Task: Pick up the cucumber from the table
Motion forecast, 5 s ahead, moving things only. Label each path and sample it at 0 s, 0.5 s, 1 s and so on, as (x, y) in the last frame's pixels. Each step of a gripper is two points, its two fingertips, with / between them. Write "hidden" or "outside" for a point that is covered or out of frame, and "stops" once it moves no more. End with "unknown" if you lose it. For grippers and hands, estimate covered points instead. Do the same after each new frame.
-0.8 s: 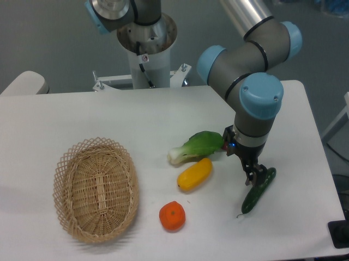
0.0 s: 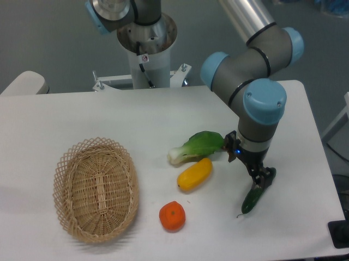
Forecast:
dark green cucumber: (259, 190) (259, 190) (259, 190) (259, 190) (259, 190) (259, 190) (259, 191) (260, 191) (240, 187) (204, 179) (168, 171)
black robot gripper: (245, 172)/(256, 187) (248, 178)/(261, 190) (250, 183)/(266, 194) (251, 186)/(267, 196) (251, 187)/(266, 196) (250, 187)/(266, 196) (252, 188)/(265, 195) (253, 188)/(265, 195) (234, 184)/(244, 190) (198, 176)/(208, 182) (162, 168)/(172, 175)

